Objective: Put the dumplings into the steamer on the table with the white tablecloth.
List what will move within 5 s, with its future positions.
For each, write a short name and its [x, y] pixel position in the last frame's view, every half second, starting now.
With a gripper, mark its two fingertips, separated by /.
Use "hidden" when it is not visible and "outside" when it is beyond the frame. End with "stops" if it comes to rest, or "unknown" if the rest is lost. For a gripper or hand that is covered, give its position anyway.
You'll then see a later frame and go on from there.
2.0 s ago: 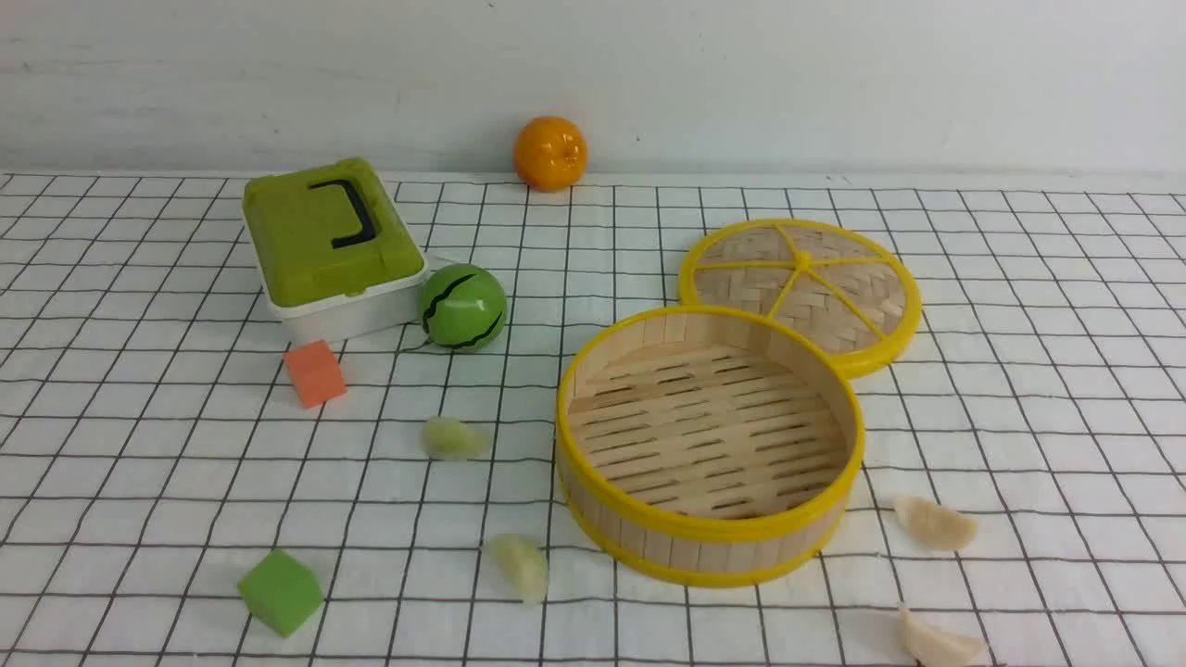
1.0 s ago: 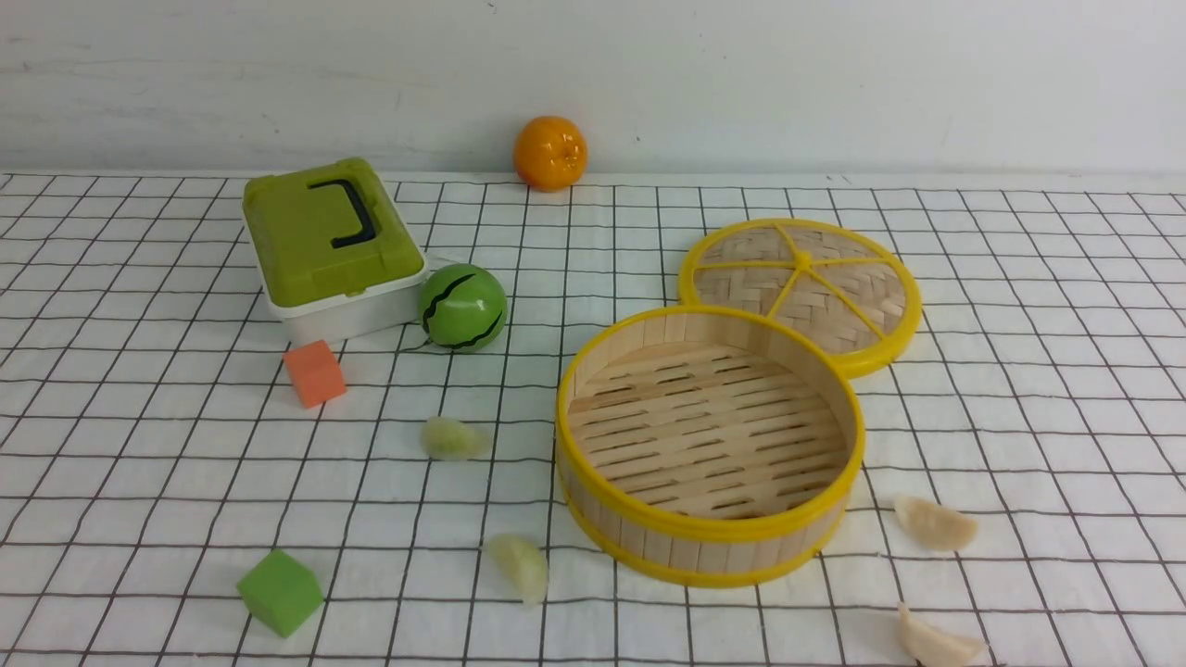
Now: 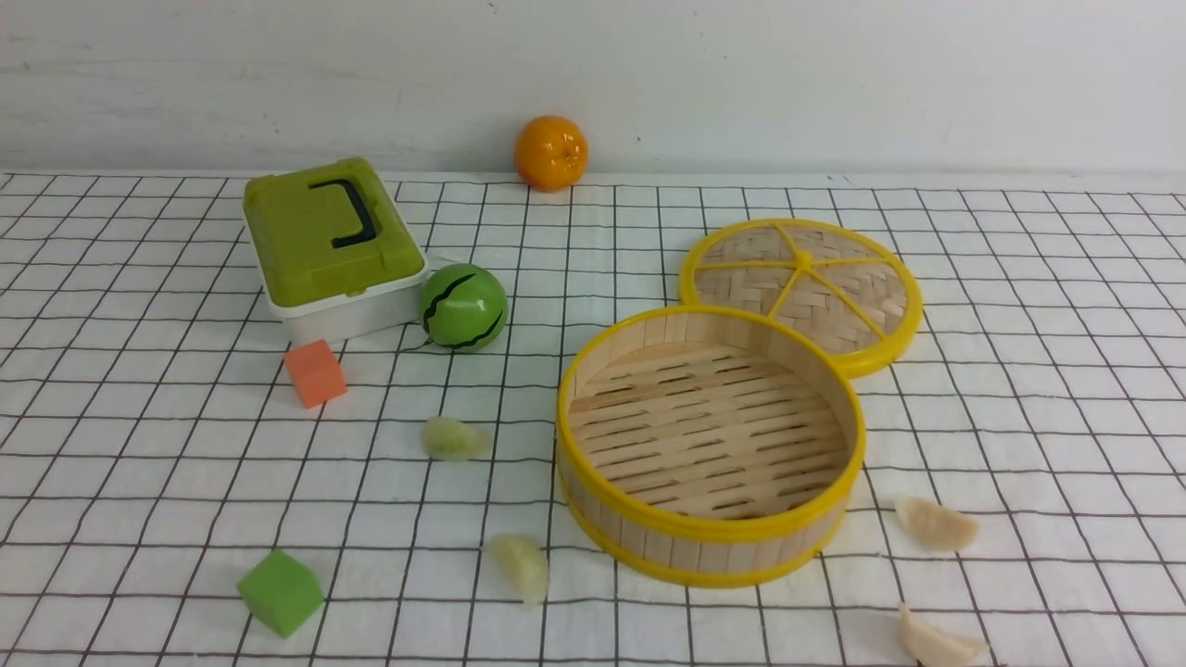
robot's left gripper: outside outside outside outside/[27, 659] outside [35, 578]/[39, 561] [42, 498]/[42, 498] [286, 440]/[290, 441] [386, 440]/[469, 433] [427, 457]/[499, 425] [411, 452]/[468, 423]
robot's right gripper: outside outside outside outside outside outside [1145, 457]/[1145, 456] [997, 599]/[998, 598] outside stops

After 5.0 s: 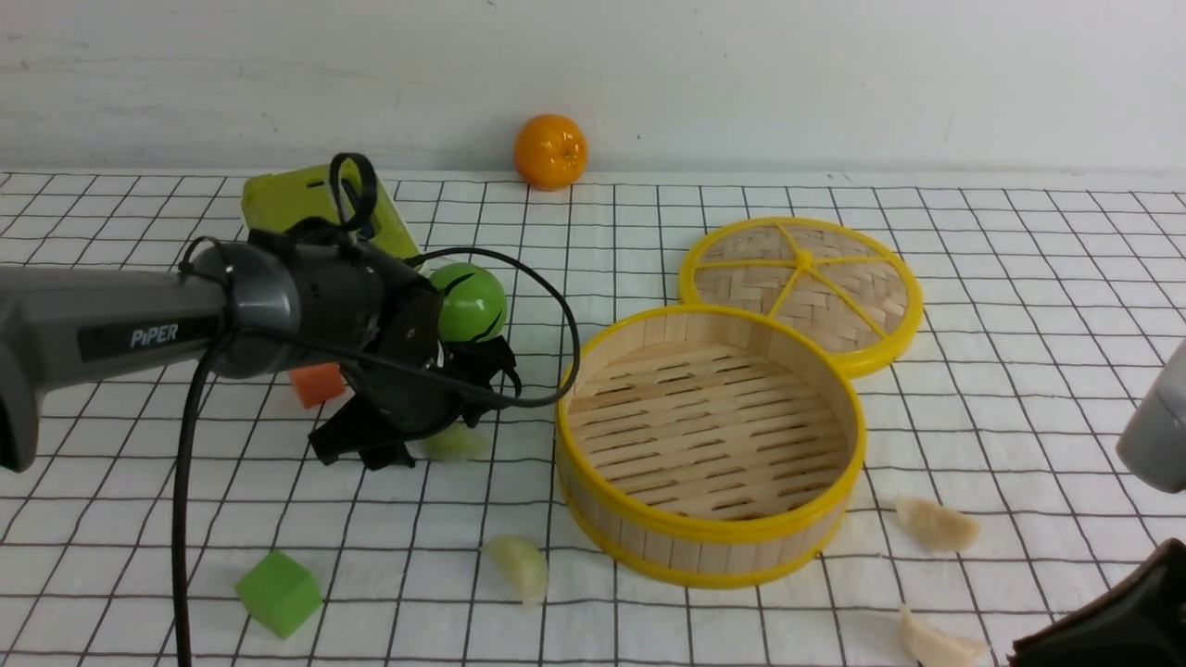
green dumpling: [456, 439] [434, 411] [678, 335] [747, 402] [734, 417] stops
green dumpling: [519, 565] [519, 565] [519, 565] [519, 565] [519, 565] [519, 565] [519, 565] [519, 565] [519, 565] [558, 515] [624, 432]
robot's left gripper: [411, 452]/[468, 423] [412, 413]/[444, 406] [667, 306]/[703, 310] [741, 377]/[774, 382] [715, 386]/[757, 392] [574, 156]/[655, 172] [413, 395]/[503, 396] [447, 543]/[525, 525] [466, 551]/[536, 530] [497, 580]/[531, 570] [583, 372]/[616, 371]

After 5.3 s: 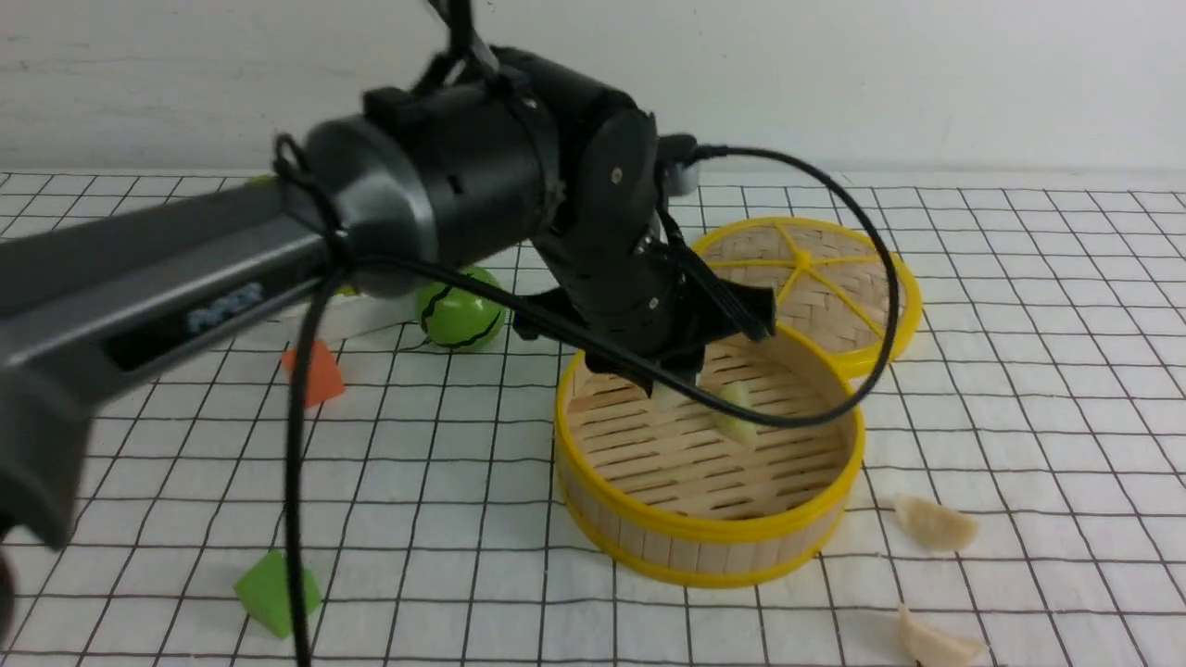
green dumpling: [663, 382] [678, 417] hidden hidden [678, 408] [678, 408] [678, 408] [678, 408] hidden hidden [678, 408]
white dumpling: [938, 641] [938, 641] [938, 641] [938, 641] [938, 641] [938, 641] hidden [745, 450] [722, 459] [684, 474] [684, 469]
robot's left gripper: [656, 374]/[687, 374] [679, 419]/[706, 421] [667, 407]/[696, 410] [616, 290]/[682, 300] [344, 394]/[377, 405] outside outside outside outside outside outside
robot's right gripper: outside outside outside outside [1019, 634]/[1036, 608] [912, 641]/[939, 582] [908, 645]/[921, 617] [772, 466]/[801, 445] [668, 468]/[702, 462] [677, 462]/[740, 442] [899, 398]/[959, 368]

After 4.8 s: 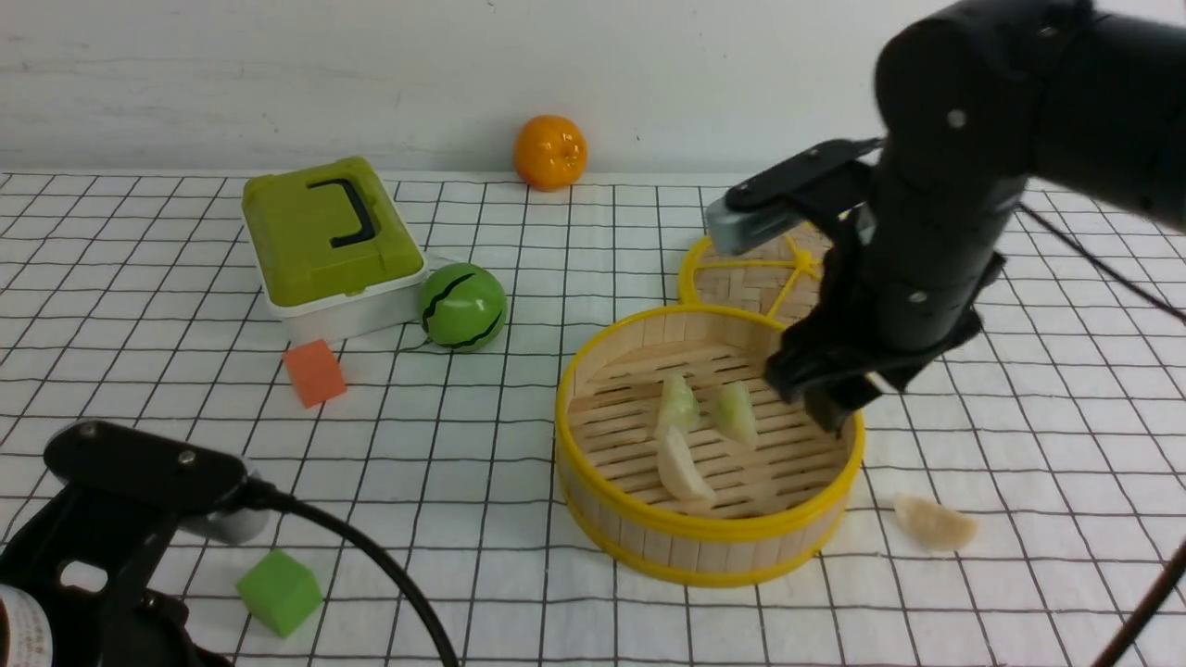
white dumpling: [936, 524] [936, 524] [940, 526] [947, 530] [954, 533] [956, 535] [965, 516] [951, 471] [875, 465] [799, 459] [749, 456]
robot's right gripper: [821, 417]/[884, 379] [901, 471]/[940, 438] [914, 540]/[938, 511] [948, 523]/[953, 520] [939, 412]/[942, 410] [927, 554]/[967, 508] [918, 567]/[946, 539] [870, 432]/[904, 412] [728, 452]/[764, 441] [711, 431]/[769, 416] [885, 267]/[909, 259]

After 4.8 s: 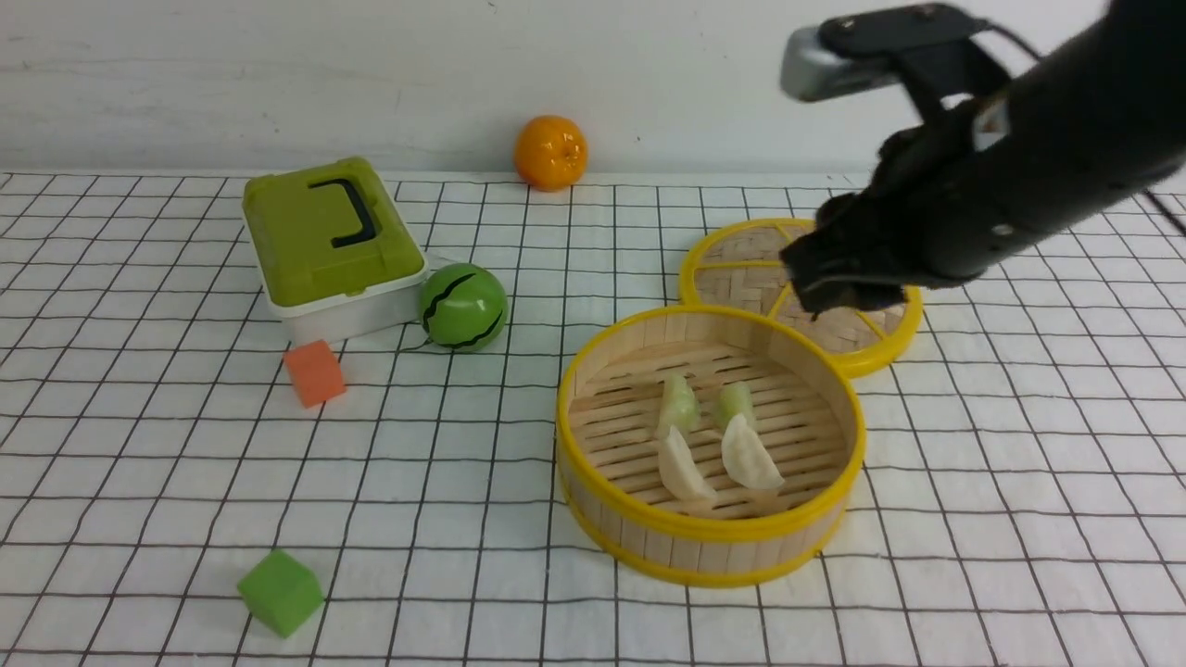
robot's right gripper: [803, 293]/[847, 280] [1083, 272]/[1083, 272] [1156, 280]/[1157, 280] [1167, 291]/[1170, 289] outside outside outside stops

